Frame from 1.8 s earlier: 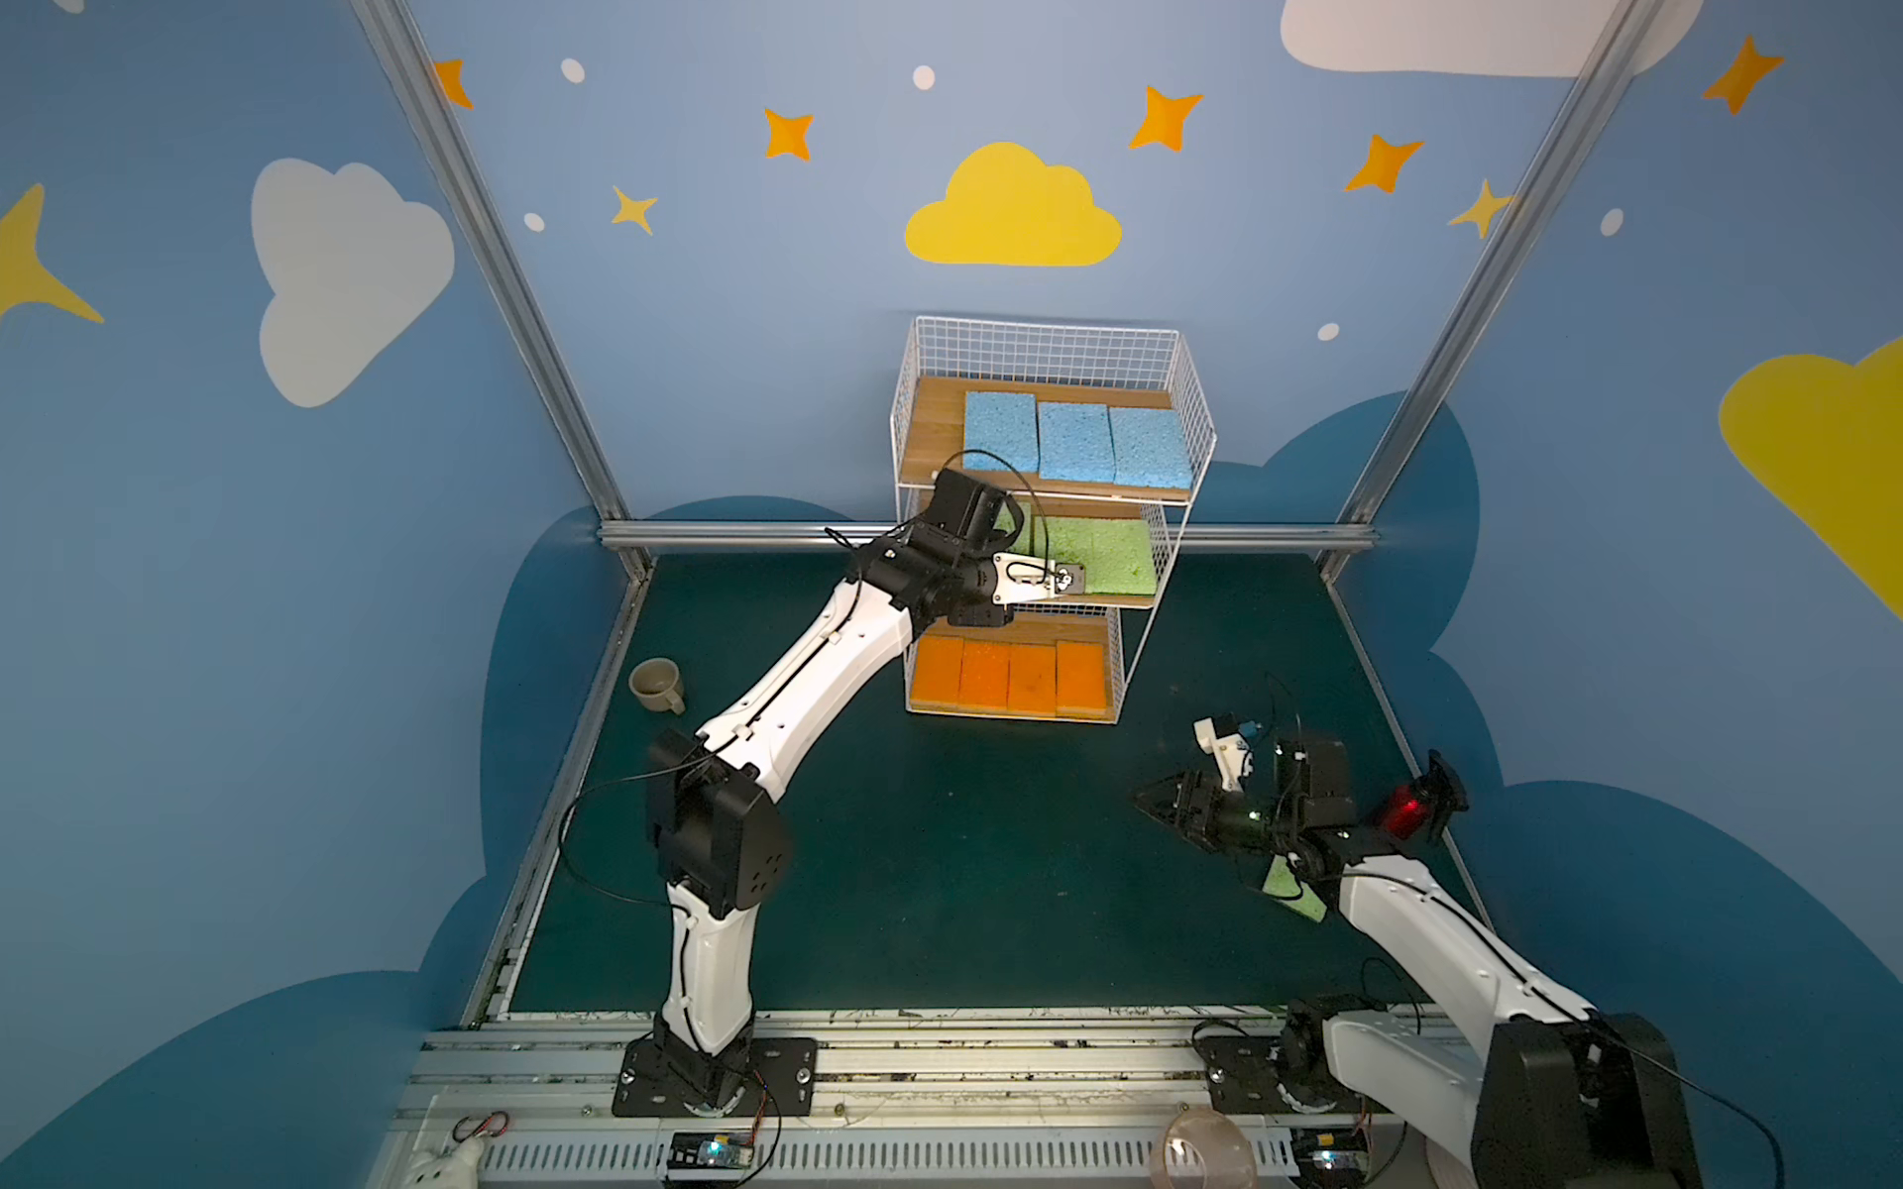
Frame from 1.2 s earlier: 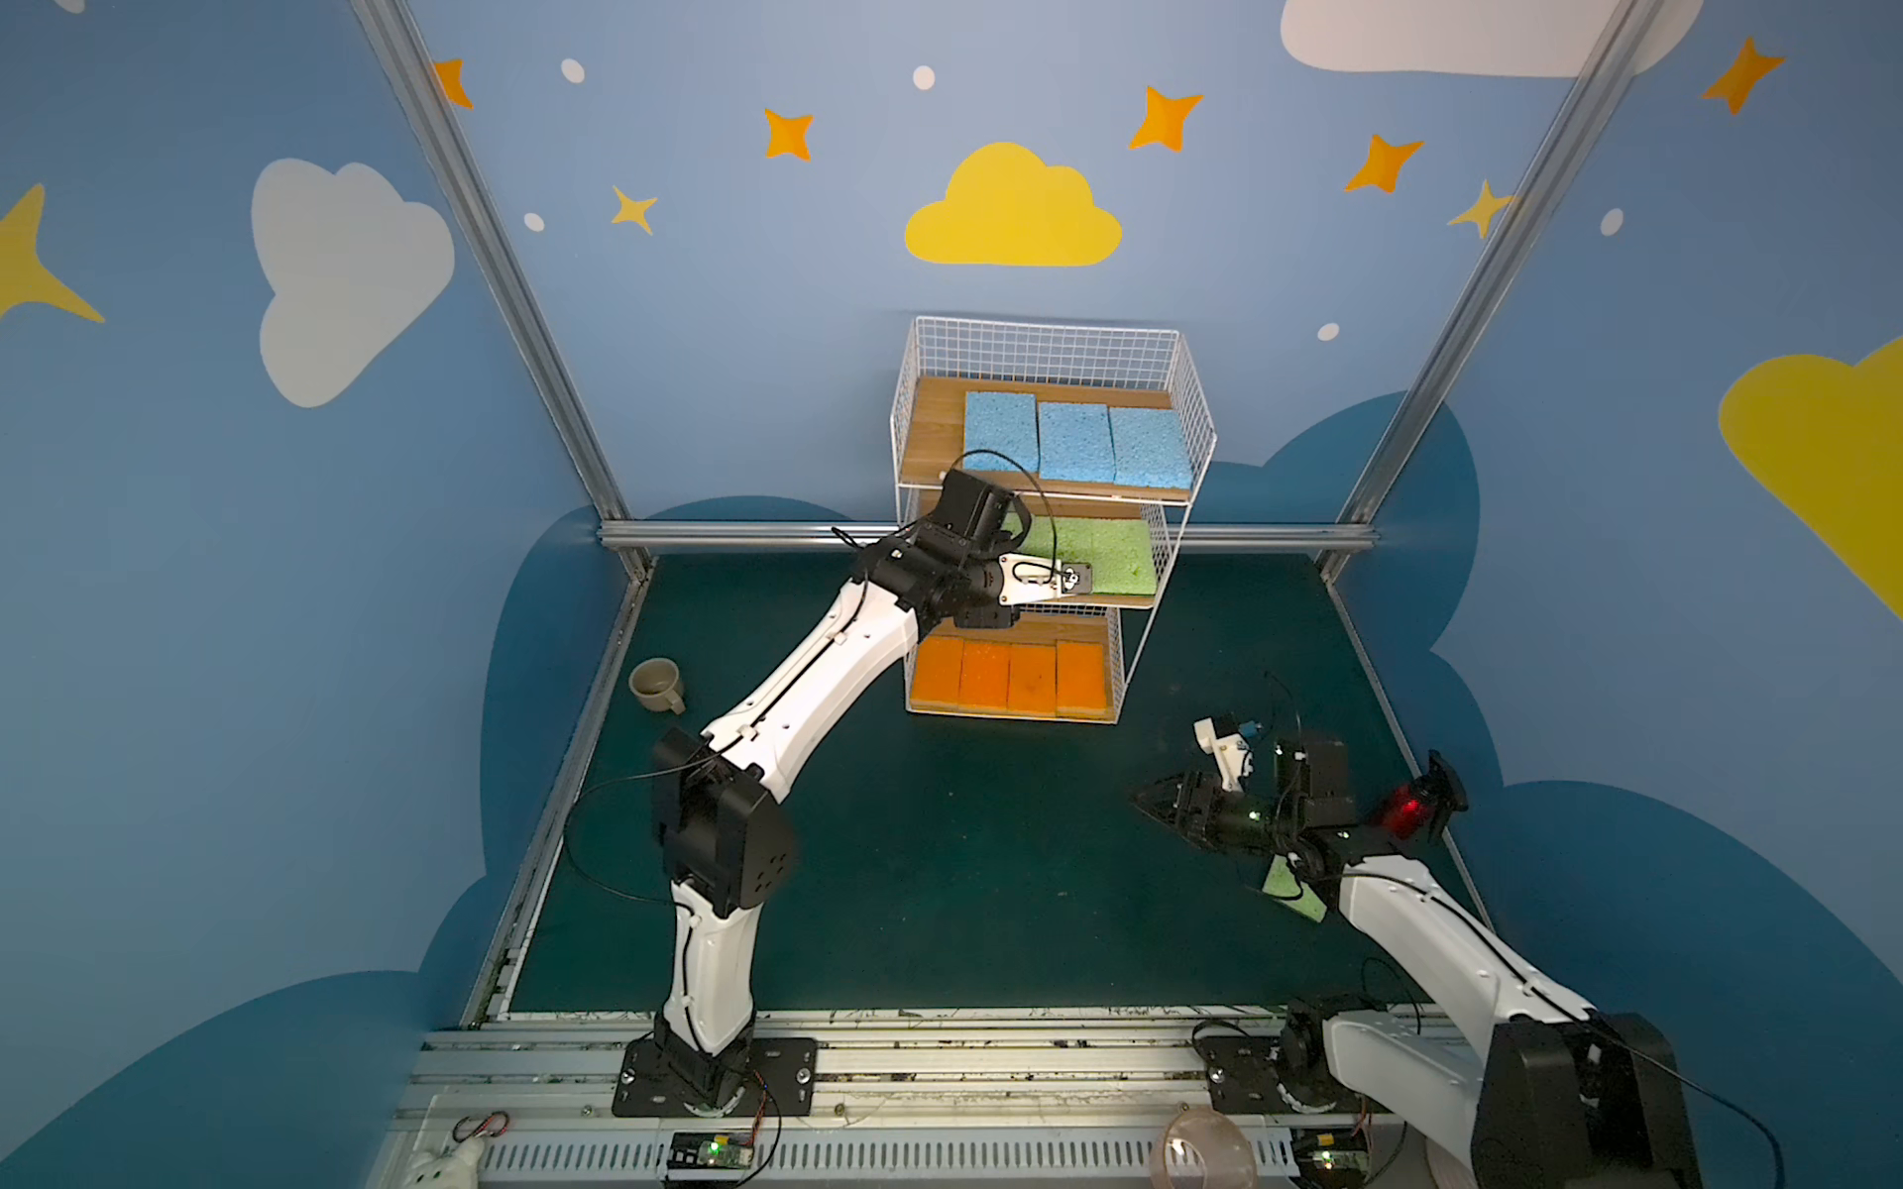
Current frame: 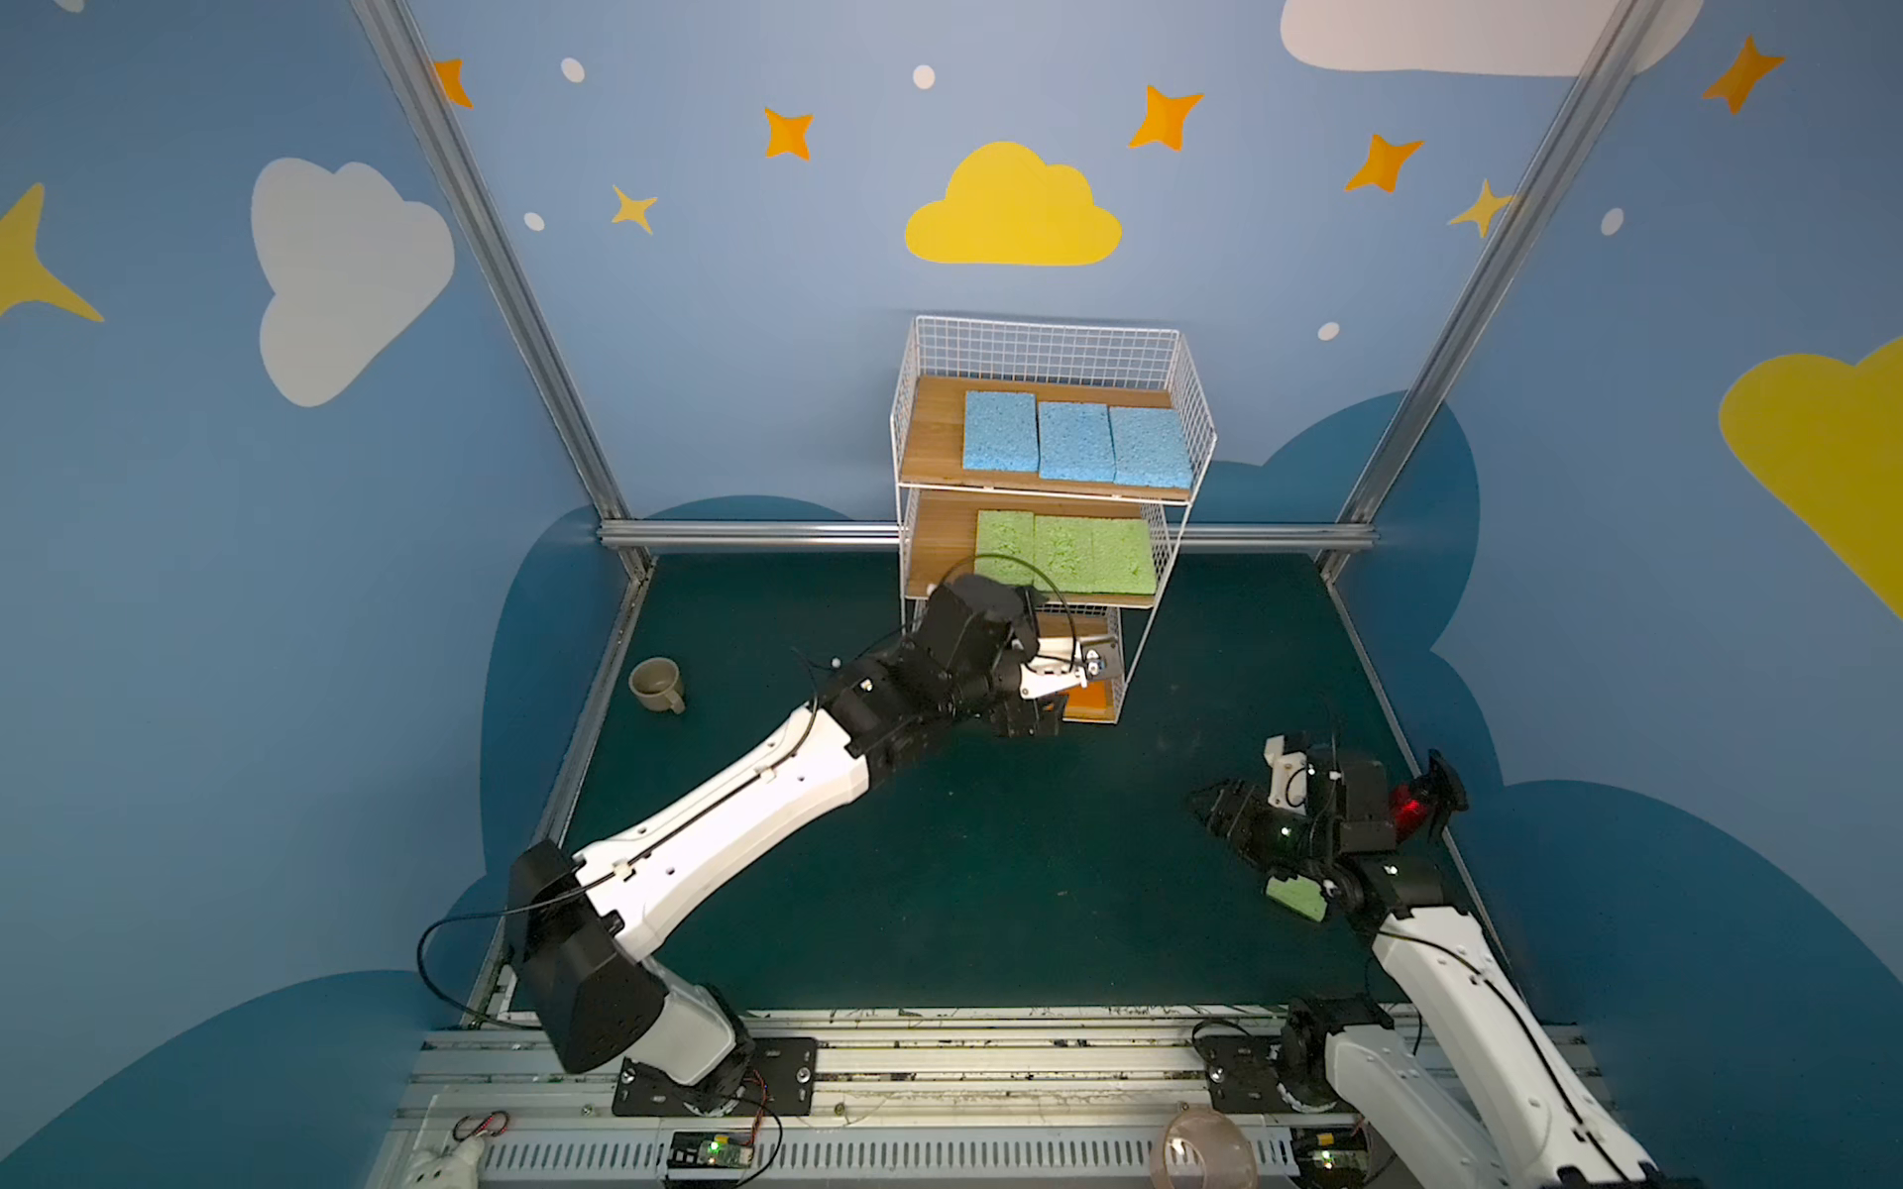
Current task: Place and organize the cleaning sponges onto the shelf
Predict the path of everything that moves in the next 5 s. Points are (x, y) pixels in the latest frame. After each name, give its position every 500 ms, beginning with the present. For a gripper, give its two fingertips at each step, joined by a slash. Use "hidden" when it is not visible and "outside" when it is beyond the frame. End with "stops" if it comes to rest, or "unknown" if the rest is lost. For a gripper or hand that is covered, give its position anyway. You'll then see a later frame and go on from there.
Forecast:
green sponge: (1299, 877) (1299, 868) (1270, 832) (1130, 799) (1061, 809) (1061, 807) (1059, 798) (1059, 797) (1059, 797) (1059, 797) (1033, 765)
robot's left gripper: (1041, 603)/(1061, 690) (999, 764)/(1053, 822) (968, 831)/(1026, 867) (952, 798)/(1012, 840) (982, 813)/(1028, 870) (1066, 825)/(1088, 868) (1057, 843)/(1071, 872) (1064, 832)/(1080, 871) (1066, 822)/(1078, 855) (1069, 829)/(1073, 839) (1065, 824)/(1065, 825)
robot's right gripper: (1191, 796)/(1221, 820) (1290, 839)/(1322, 881) (1256, 826)/(1278, 857) (1112, 803)/(1131, 819) (1076, 791)/(1095, 808) (1180, 759)/(1196, 794) stops

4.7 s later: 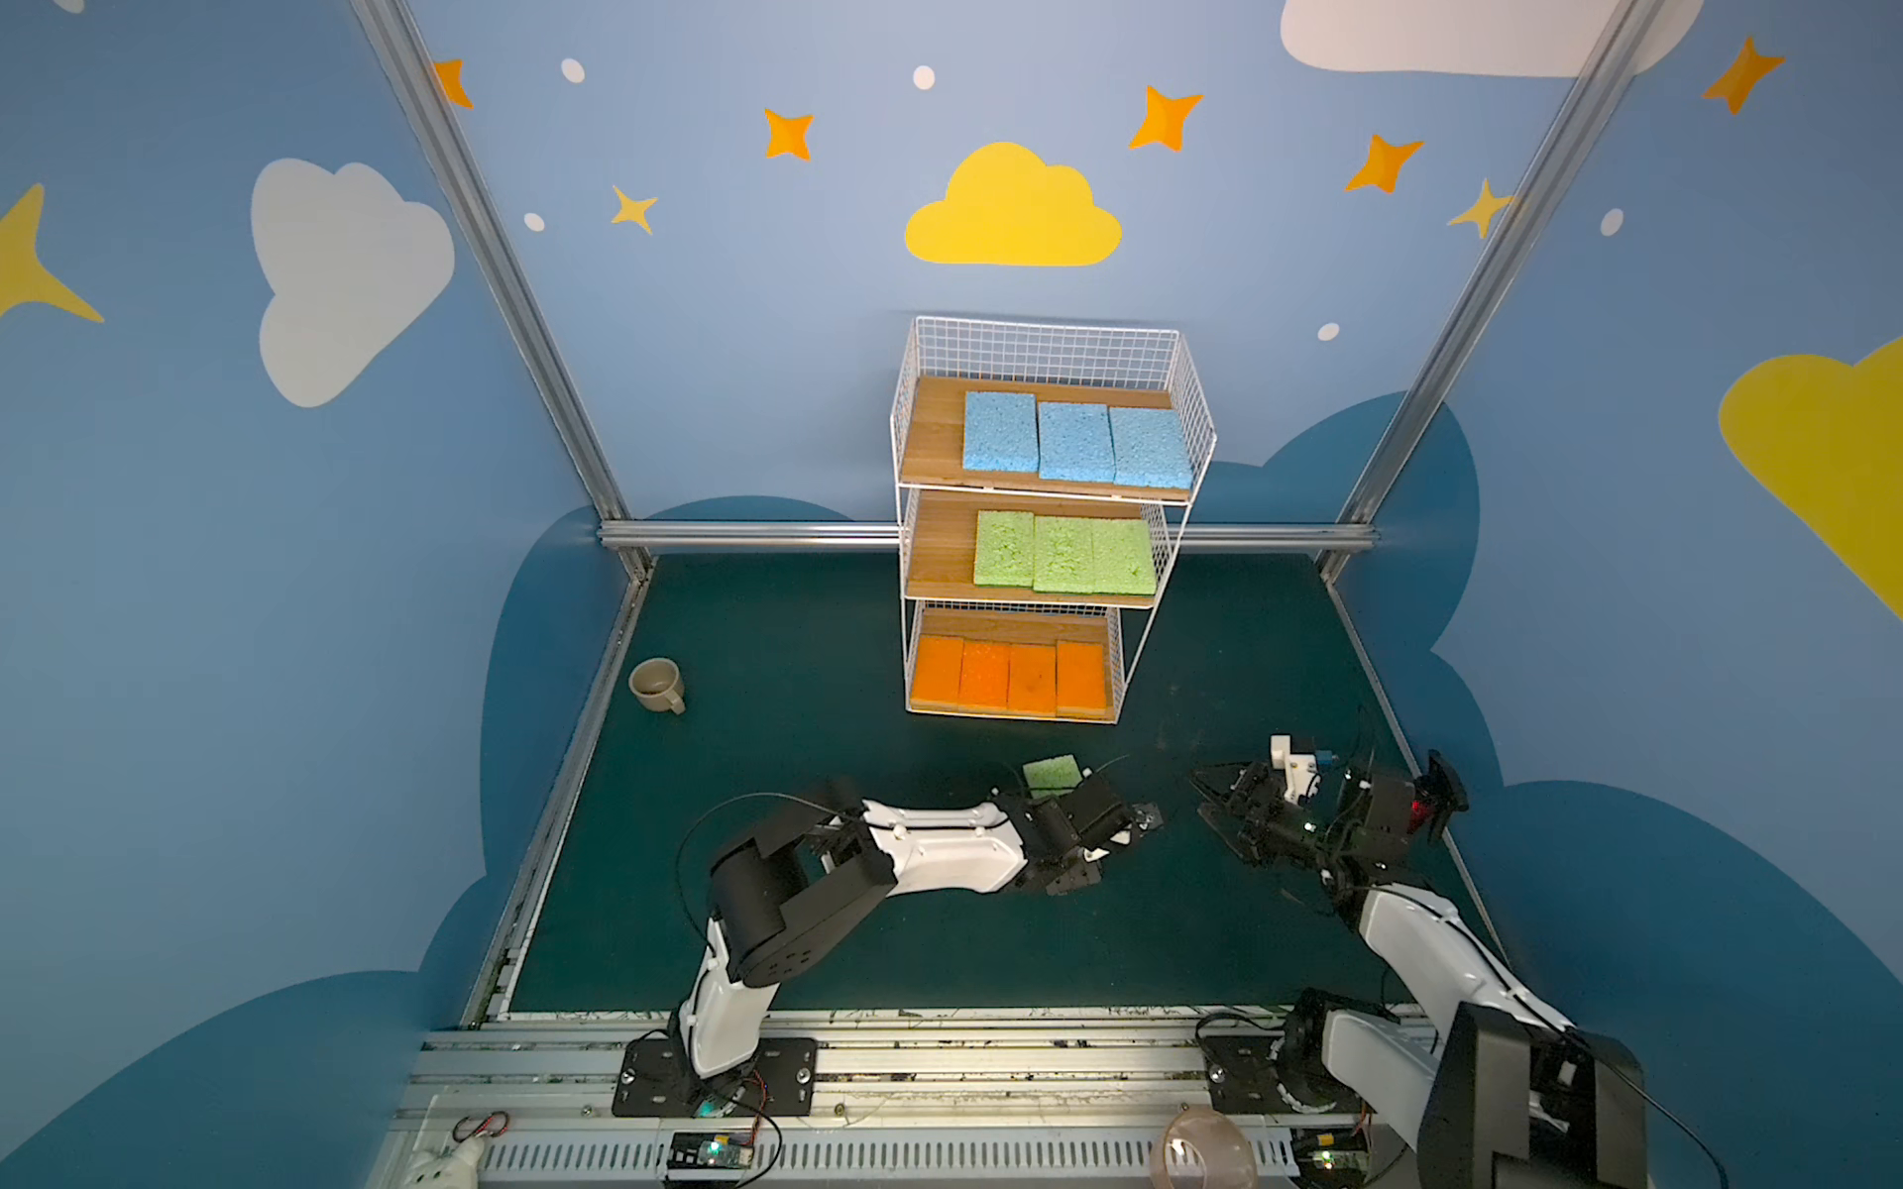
green sponge: (1059, 797) (1015, 743) (972, 690) (948, 603) (960, 583) (958, 547) (946, 544) stops
robot's left gripper: (1073, 833)/(1074, 834) (1052, 801)/(1052, 801) (970, 726)/(970, 727) (949, 631)/(950, 631) (958, 598)/(958, 598) (962, 550)/(962, 550) (944, 546)/(944, 546) (944, 571)/(944, 571) (940, 562)/(944, 583) (940, 541)/(955, 615) (927, 606)/(961, 689)

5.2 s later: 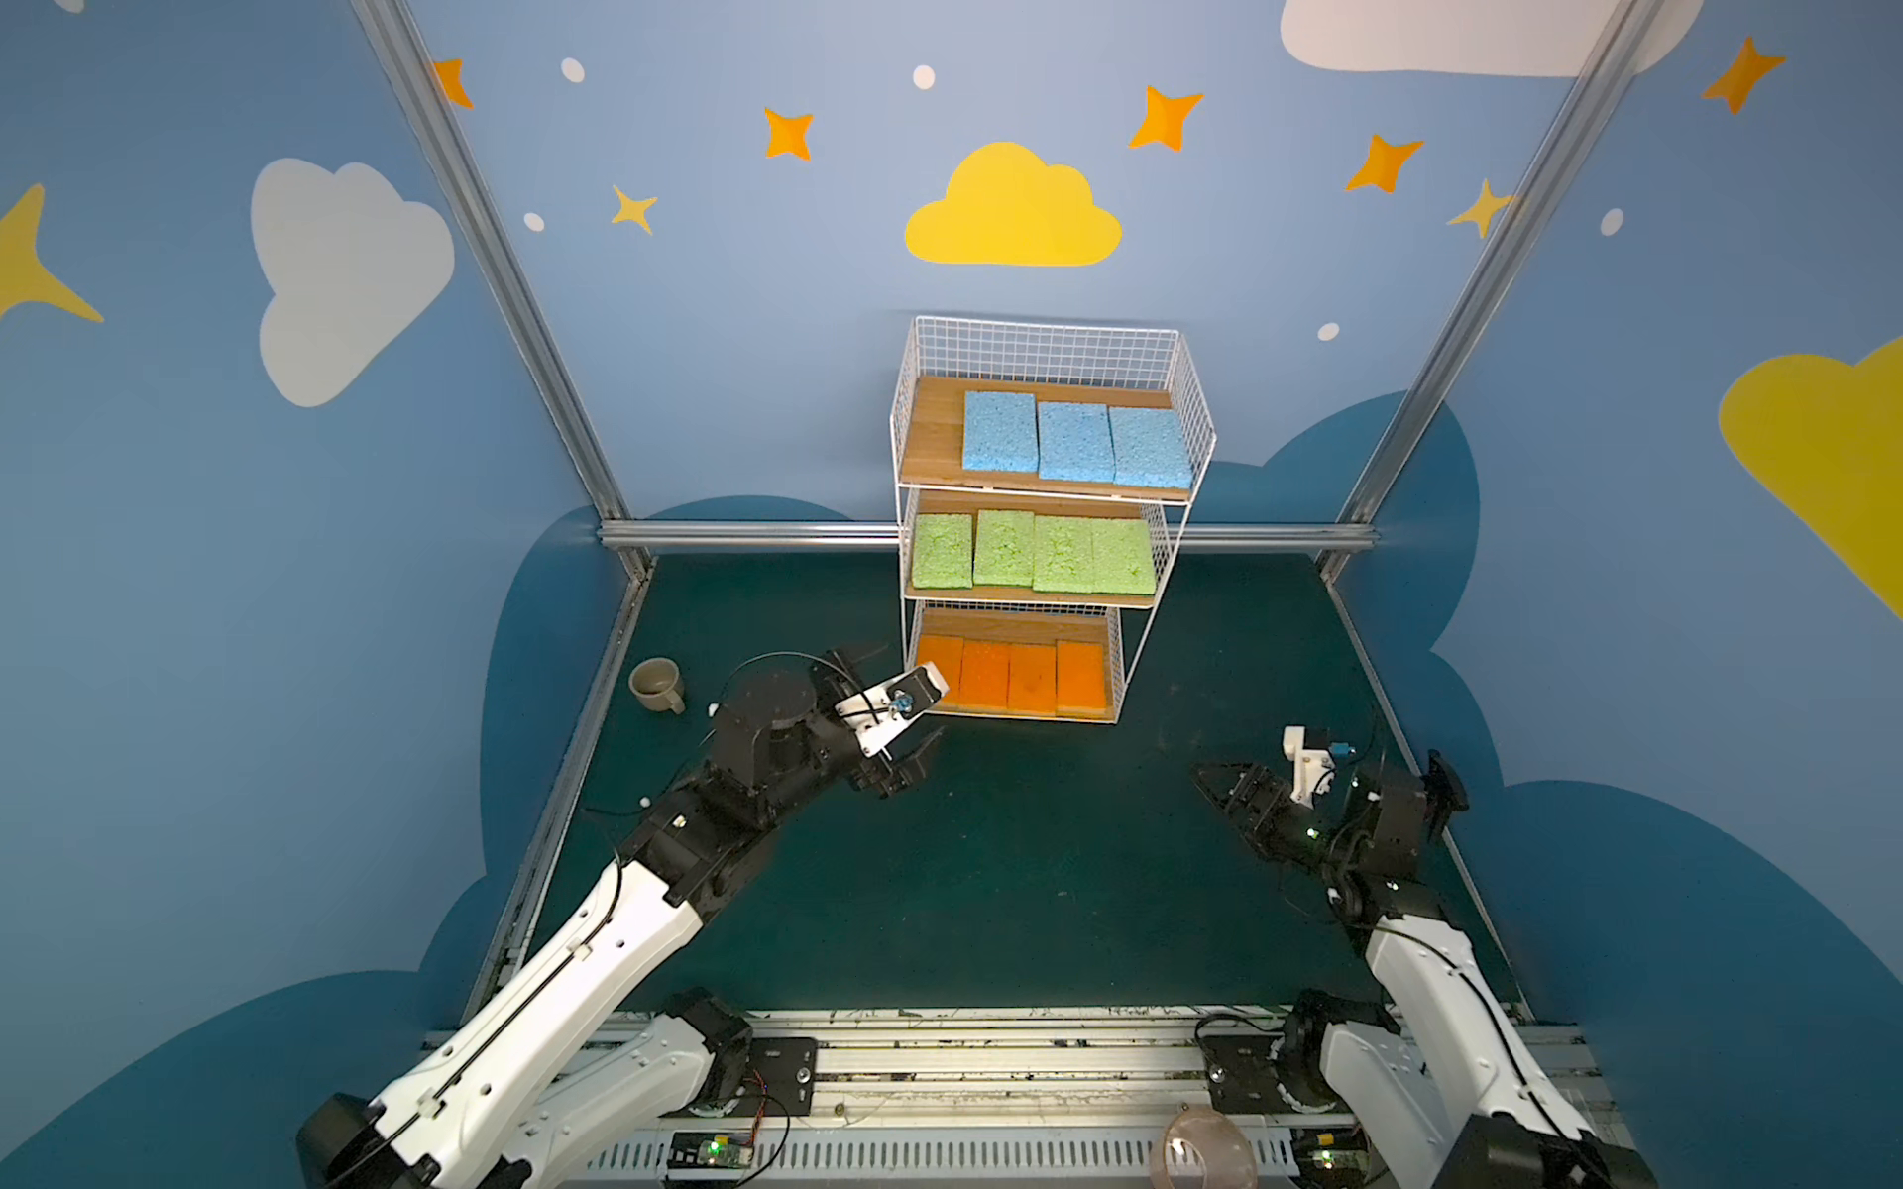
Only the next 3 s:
robot's left gripper: (886, 651)/(939, 726) (732, 725)/(809, 727) (714, 724)/(781, 712) (759, 736)/(825, 741) (739, 714)/(808, 715) stops
robot's right gripper: (1194, 768)/(1219, 797) (1230, 758)/(1284, 777) (1229, 747)/(1290, 764) (1266, 755)/(1333, 777) (1239, 742)/(1304, 758) (1214, 712)/(1277, 718) (1213, 719)/(1276, 725)

